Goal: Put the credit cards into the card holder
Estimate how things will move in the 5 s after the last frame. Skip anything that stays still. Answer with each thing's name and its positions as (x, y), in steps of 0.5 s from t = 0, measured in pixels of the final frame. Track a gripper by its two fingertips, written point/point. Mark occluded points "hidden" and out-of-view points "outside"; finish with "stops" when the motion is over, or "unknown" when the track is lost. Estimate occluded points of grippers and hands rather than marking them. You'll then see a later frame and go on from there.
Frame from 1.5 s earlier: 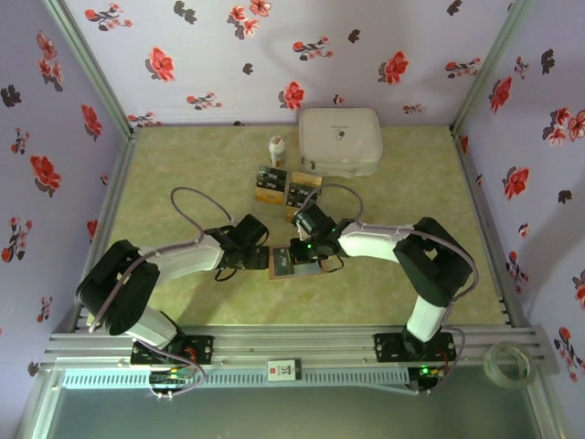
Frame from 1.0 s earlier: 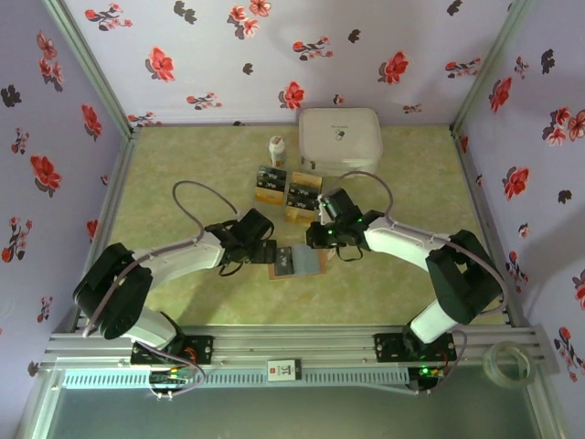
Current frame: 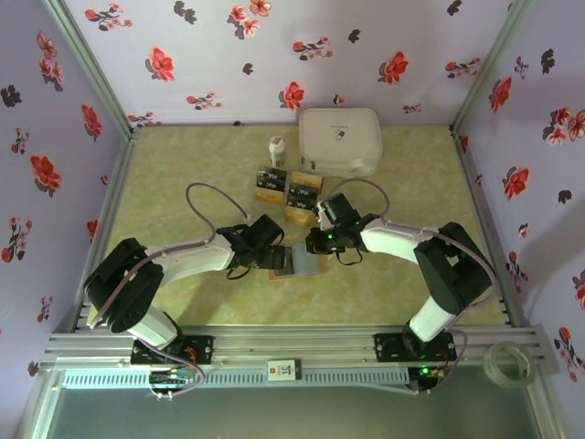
robot's left gripper: (245, 255)/(276, 257) (246, 254)/(277, 256) (251, 254)/(283, 256) (257, 254)/(289, 258) (265, 256)/(296, 260) (264, 259)/(295, 264) (264, 259)/(294, 264) (264, 259)/(294, 264) (262, 259)/(293, 263) (231, 249)/(263, 247) (221, 255)/(252, 250)
robot's right gripper: (308, 247)/(309, 247) (309, 250)/(310, 250) (308, 251)/(308, 251) (303, 253)/(303, 253) (303, 253)/(303, 253) (302, 253)/(304, 253) (301, 245)/(311, 245) (302, 249)/(312, 250) (298, 251)/(307, 252) (276, 250)/(290, 250) (264, 249)/(279, 249)

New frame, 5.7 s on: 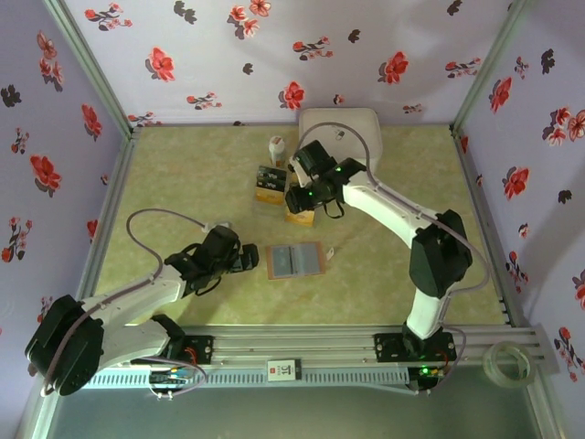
gold credit card: (299, 216) (299, 216) (299, 216) (299, 216) (299, 216) (299, 216) (298, 215) (297, 214) hidden hidden (305, 238)
robot's left gripper: (220, 257)/(251, 252) (220, 255)/(251, 250) (220, 254)/(251, 249) (221, 253)/(251, 247) (221, 254)/(252, 248) (222, 254)/(252, 248) (222, 254)/(252, 248) (223, 255)/(253, 249) (224, 253)/(254, 248) (223, 250)/(254, 246) (233, 250)/(265, 250)
robot's right gripper: (293, 205)/(308, 199) (297, 212)/(307, 204) (297, 211)/(306, 204) (298, 213)/(306, 205) (298, 215)/(304, 209) (297, 217)/(301, 213) (297, 217)/(299, 214) (296, 215)/(296, 215) (291, 213)/(291, 213) (301, 204)/(301, 204) (310, 235)/(310, 235)

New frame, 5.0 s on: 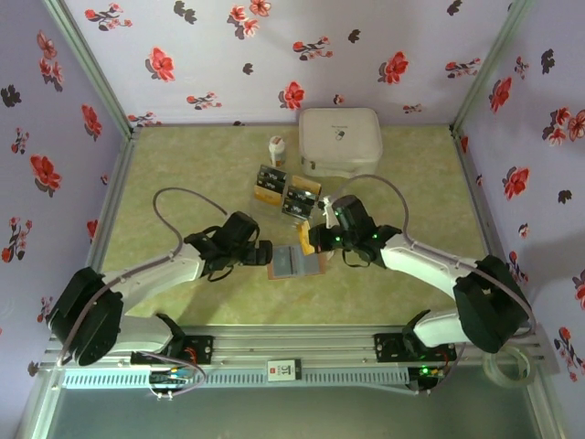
gold credit card: (305, 238) (309, 242) (308, 243) (307, 244) (303, 246) stops
robot's left gripper: (234, 250)/(265, 250) (243, 255)/(275, 261) (244, 256)/(275, 262) (241, 257)/(273, 263) (239, 260)/(270, 265) (239, 260)/(270, 265) (239, 259)/(271, 263) (236, 256)/(268, 260) (241, 251)/(272, 255) (240, 253)/(272, 257) (238, 257)/(269, 261)
robot's right gripper: (310, 235)/(310, 235) (312, 239)/(312, 239) (314, 242)/(314, 242) (312, 241)/(312, 241) (309, 244)/(309, 244) stops

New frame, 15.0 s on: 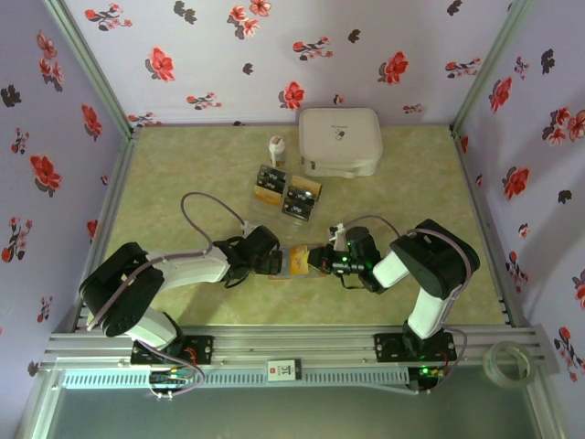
gold credit card: (299, 260) (298, 260) (299, 259) (299, 259) (301, 259) (303, 261) (308, 265) stops
brown card holder with clear sleeves: (297, 262) (297, 262) (297, 262) (298, 262) (299, 262) (301, 262) (305, 266) stops
robot's left gripper: (243, 256)/(274, 258) (243, 256)/(274, 258) (243, 256)/(274, 258) (243, 256)/(274, 258) (243, 256)/(274, 258) (240, 256)/(271, 257) (236, 255)/(268, 256) (239, 264)/(270, 269) (240, 267)/(272, 274) stops
robot's right gripper: (304, 259)/(304, 259) (305, 258)/(305, 258) (306, 258)/(306, 258) (304, 257)/(304, 257) (299, 253)/(305, 256) (297, 253)/(309, 256) (301, 259)/(318, 260) (321, 256)/(327, 256) (327, 259)/(328, 258) (328, 265)/(328, 265) (323, 266)/(323, 266)

